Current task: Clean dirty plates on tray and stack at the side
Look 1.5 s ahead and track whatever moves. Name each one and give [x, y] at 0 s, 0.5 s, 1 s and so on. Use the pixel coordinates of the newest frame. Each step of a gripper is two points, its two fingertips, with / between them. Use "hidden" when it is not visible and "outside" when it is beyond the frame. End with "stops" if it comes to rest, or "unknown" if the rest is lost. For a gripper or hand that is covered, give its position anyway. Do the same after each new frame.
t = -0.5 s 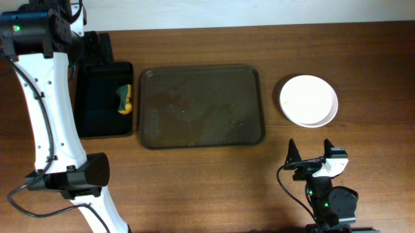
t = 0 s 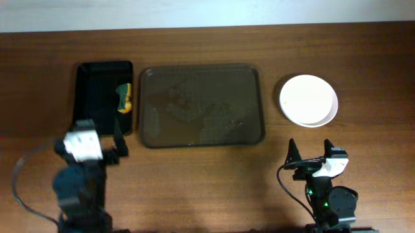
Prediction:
robot's left gripper: [73, 121]/[114, 120] [94, 148]/[131, 148] stops

